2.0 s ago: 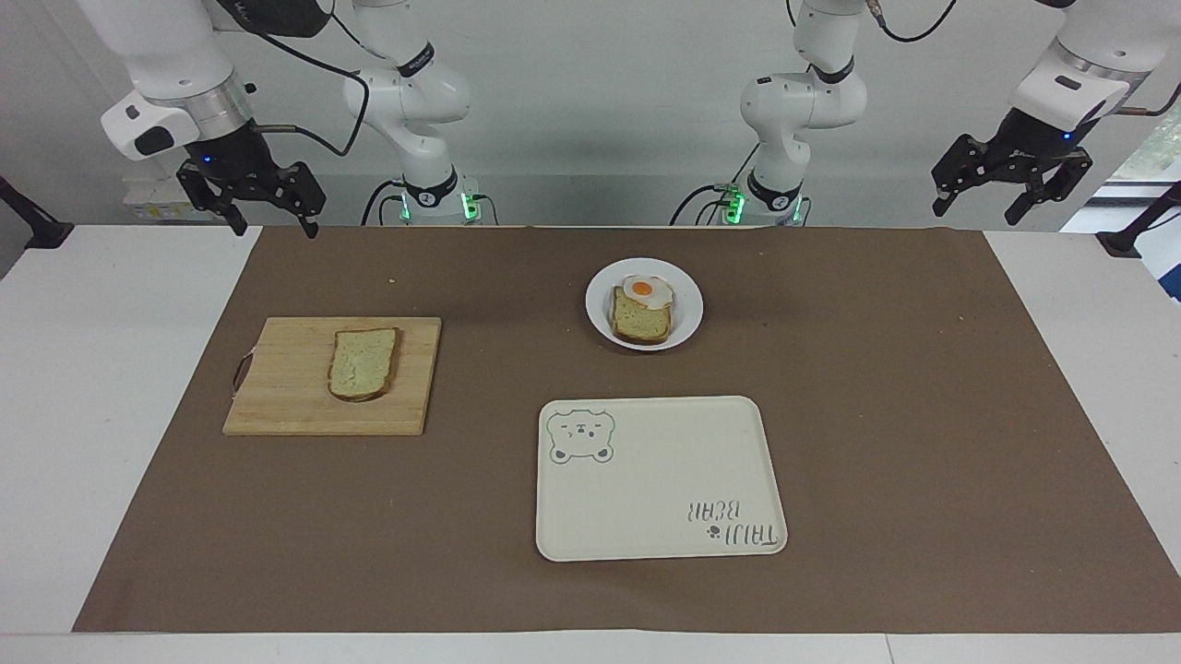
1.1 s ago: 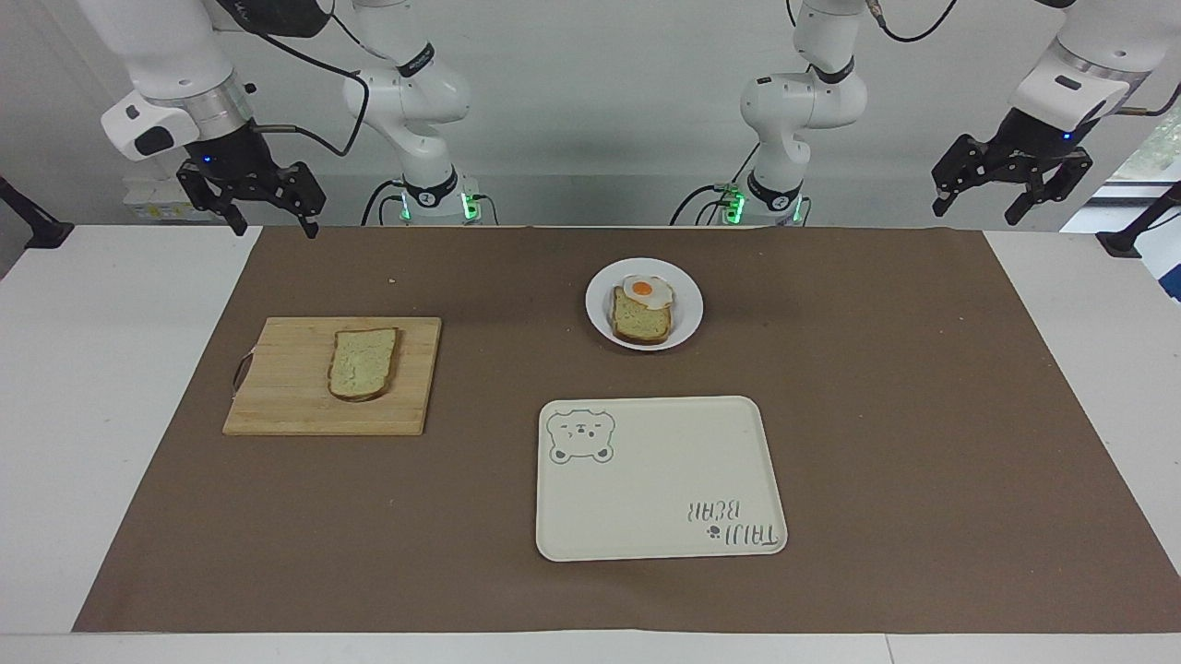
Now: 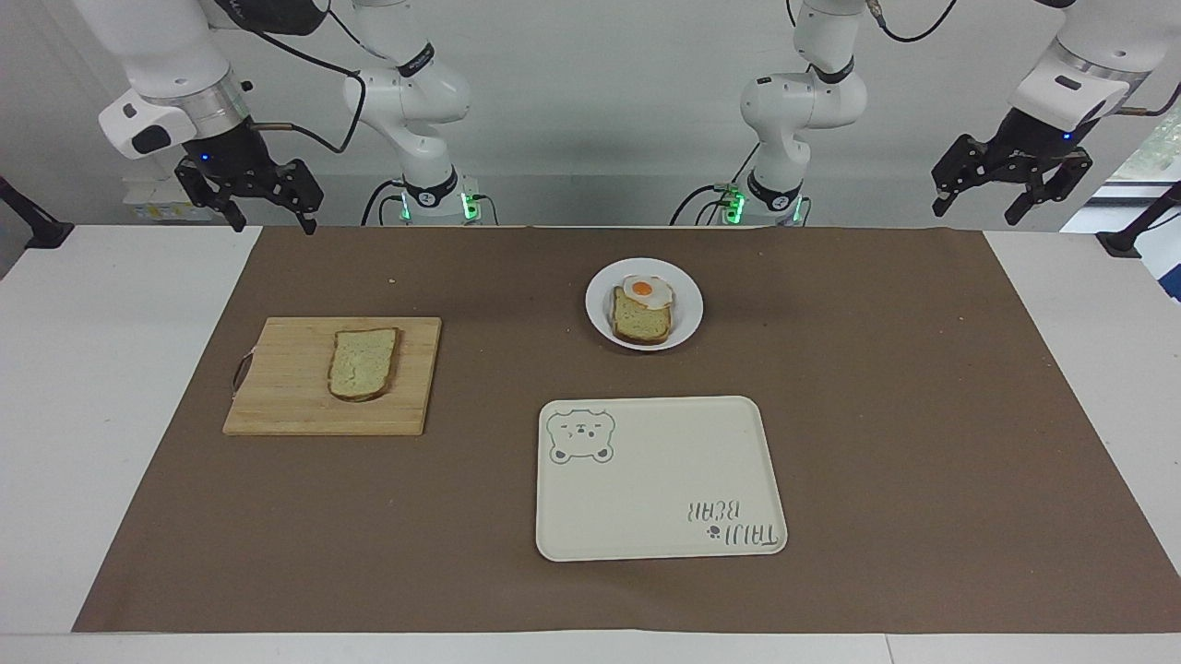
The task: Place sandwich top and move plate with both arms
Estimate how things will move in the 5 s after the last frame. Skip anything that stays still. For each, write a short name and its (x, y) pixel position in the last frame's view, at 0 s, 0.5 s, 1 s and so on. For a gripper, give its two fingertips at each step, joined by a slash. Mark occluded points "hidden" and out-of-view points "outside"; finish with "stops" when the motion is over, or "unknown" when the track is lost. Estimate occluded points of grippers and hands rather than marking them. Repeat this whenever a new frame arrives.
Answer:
left gripper: (240, 231)/(310, 234) (255, 258)/(323, 260) (261, 274)/(327, 275) (285, 342)/(345, 340) (296, 369)/(351, 363) (302, 374)/(355, 366) (316, 375)/(356, 369) (332, 376)/(350, 371) (335, 375)/(346, 370) (331, 366)/(340, 361) (324, 348)/(334, 343)

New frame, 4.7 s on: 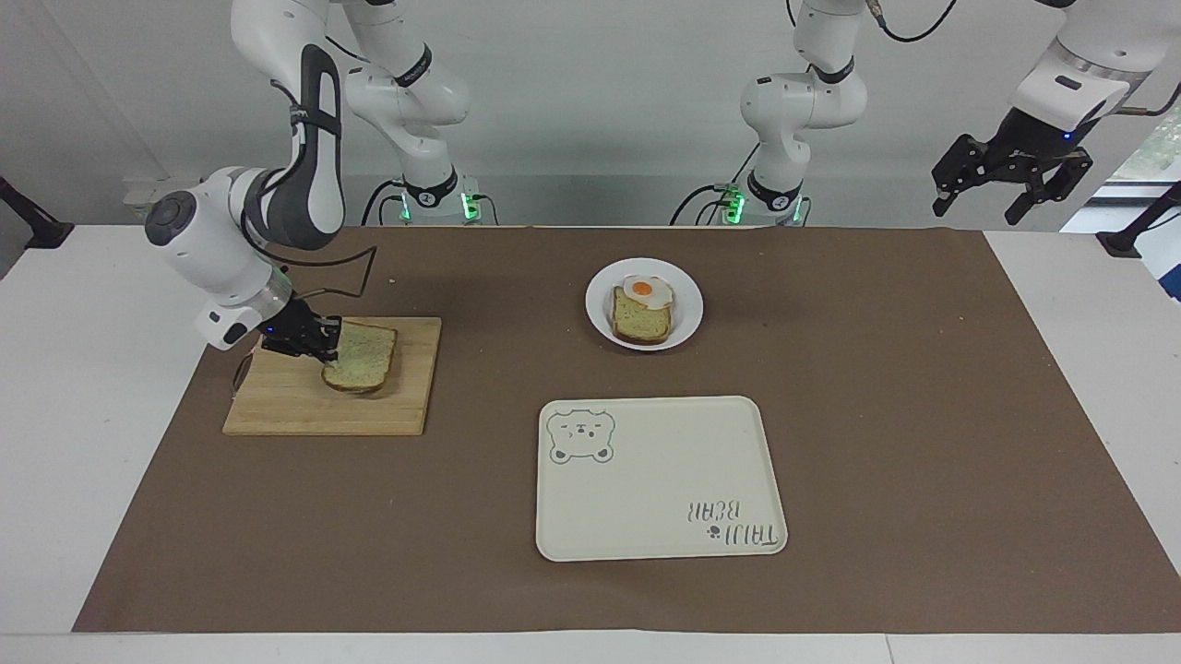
plain bread slice: (360, 356) (354, 336) (378, 313) (468, 289) (564, 286) (633, 297) (657, 306) stops
left gripper: (328, 361)/(338, 356) (322, 341)/(332, 335) (346, 319)/(356, 312) (438, 299)/(447, 291) (535, 295)/(544, 288) (605, 303)/(614, 295) (632, 310)/(641, 302) (635, 316)/(644, 307) (621, 323)/(639, 313) (549, 349)/(604, 333) (487, 341)/(545, 329)

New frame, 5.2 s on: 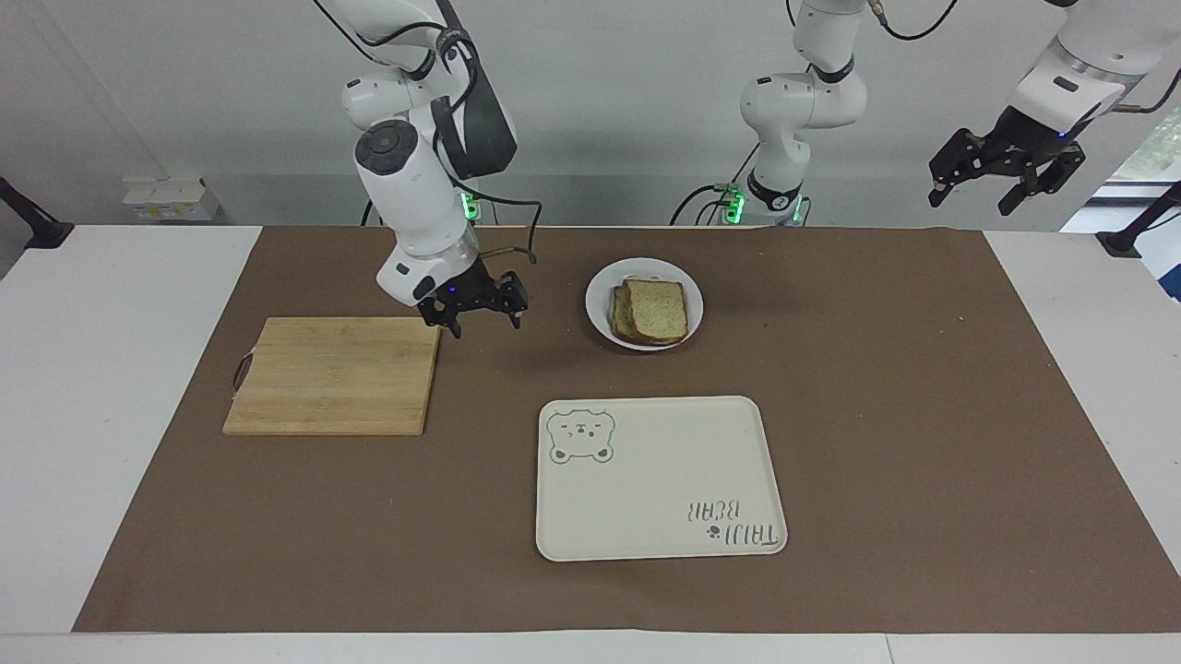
plain bread slice: (659, 310) (659, 310) (659, 310) (659, 310) (659, 309) (660, 308) (665, 325) (673, 384) (666, 435) (672, 484) (681, 496)
round white plate: (644, 304) (644, 304) (644, 304) (644, 304) (644, 304) (646, 303) (649, 322) (655, 381) (650, 430) (656, 482) (662, 493)
sandwich base bread slice: (642, 314) (642, 314) (642, 314) (642, 314) (643, 313) (644, 313) (647, 333) (653, 395) (646, 447) (654, 499) (661, 509)
fried egg: (646, 291) (646, 291) (646, 291) (646, 291) (646, 291) (648, 290) (651, 307) (657, 362) (650, 412) (654, 460) (661, 470)
left gripper: (458, 338)/(517, 326) (337, 291)/(398, 293) (310, 284)/(373, 286) (261, 238)/(330, 240) (247, 215)/(318, 216) (223, 208)/(293, 211) (229, 210)/(301, 212) (236, 221)/(308, 223) stops
right gripper: (932, 205)/(1002, 214) (794, 277)/(833, 305) (755, 286)/(786, 316) (722, 290)/(742, 319) (702, 300)/(715, 320) (689, 303)/(693, 310) (696, 318)/(699, 326) (708, 370)/(712, 377) (701, 415)/(705, 422) (705, 460)/(711, 467) (713, 468)/(723, 475)

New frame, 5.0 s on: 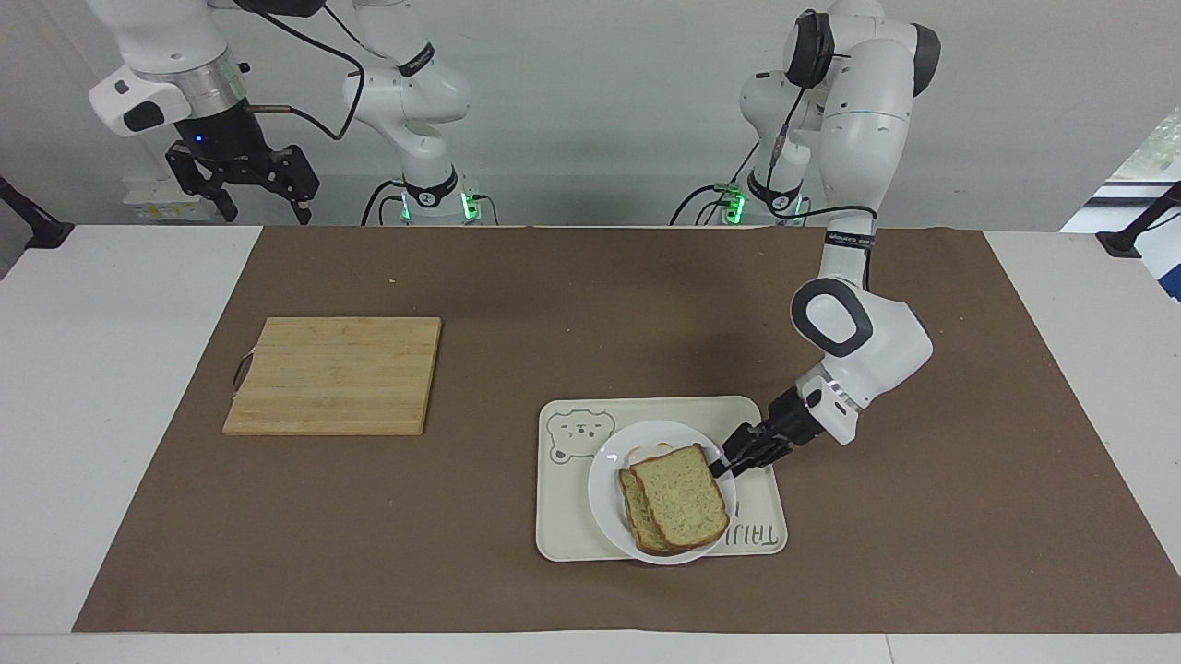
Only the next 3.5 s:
right gripper: (710, 469)/(718, 476) (740, 458)/(778, 470) (849, 400)/(911, 418) (953, 269)/(1034, 285) (955, 204)/(1034, 220) stops

